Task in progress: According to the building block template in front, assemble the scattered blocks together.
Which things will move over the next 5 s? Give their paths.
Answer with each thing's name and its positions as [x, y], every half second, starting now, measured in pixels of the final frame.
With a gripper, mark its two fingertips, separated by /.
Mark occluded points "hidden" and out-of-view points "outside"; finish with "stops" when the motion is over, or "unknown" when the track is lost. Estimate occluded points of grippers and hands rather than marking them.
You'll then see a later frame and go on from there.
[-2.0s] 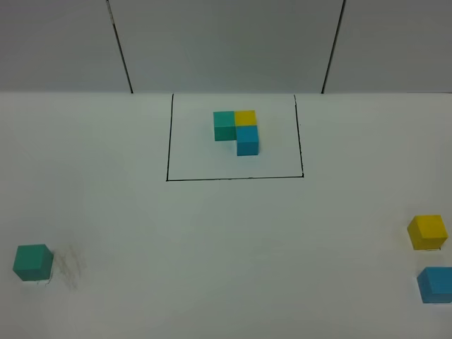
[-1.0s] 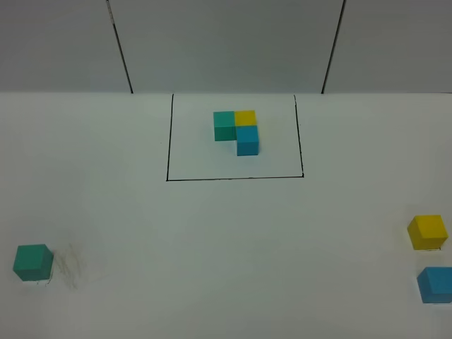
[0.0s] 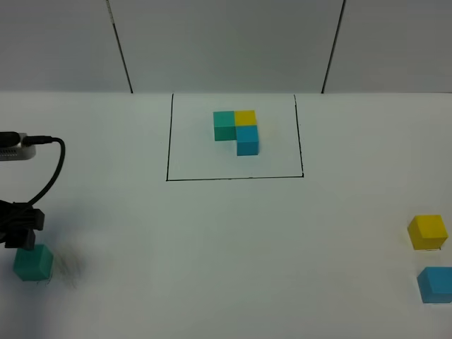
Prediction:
green cube: [33, 263] [33, 263] [33, 263] [34, 262] [59, 251] [163, 213] [205, 227] [215, 243] stops
left gripper: [25, 248]/[0, 250] [37, 259]/[0, 262] [47, 261]/[4, 264] [59, 271]/[12, 272] [72, 259]/[40, 257] [171, 228]/[156, 212] [210, 245]/[205, 221] [220, 261]/[215, 236] [222, 255]/[210, 238] [201, 232]/[173, 236] [77, 192]/[51, 215]

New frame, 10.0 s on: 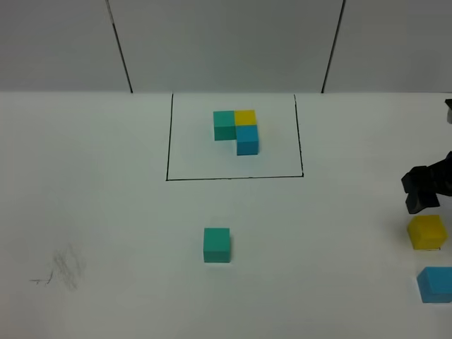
yellow cube: [427, 232] [427, 232] [400, 234] [330, 238] [261, 242] [252, 238] [245, 238] [240, 245] stops
right gripper: [414, 211]/[451, 205] [403, 227]/[451, 221] [375, 240]/[419, 231] [319, 250]/[341, 232] [262, 260]/[263, 233] [253, 254]/[254, 230] [244, 254]/[246, 229] [239, 260]/[242, 236] [238, 263]/[242, 237] [253, 248]/[250, 227] [300, 234]/[293, 224]

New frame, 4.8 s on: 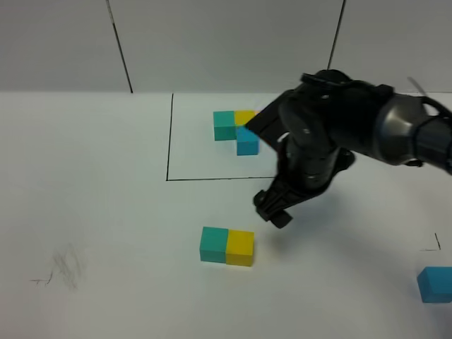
blue cube: [437, 285] [437, 285] [437, 285] [437, 285] [408, 277] [360, 275] [279, 283] [257, 283] [241, 283] [231, 280] [234, 274]
right gripper: [280, 225]/[264, 213] [330, 248]/[335, 240] [380, 272]/[406, 267] [410, 292]/[451, 288] [389, 285]/[425, 282] [344, 284]/[378, 282] [260, 294]/[295, 296] [238, 291]/[274, 294] [222, 287]/[259, 291] [212, 282]/[250, 287] [215, 275]/[252, 281]

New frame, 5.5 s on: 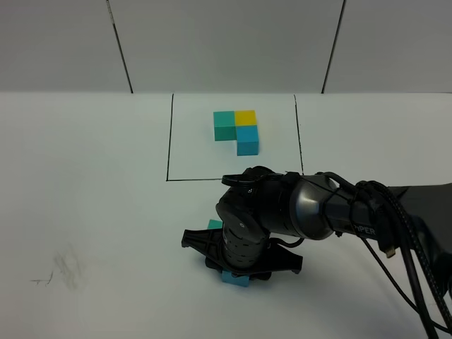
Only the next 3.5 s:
right gripper: [218, 268]/[255, 275] [212, 261]/[275, 264] [207, 254]/[295, 254] outside outside outside outside outside

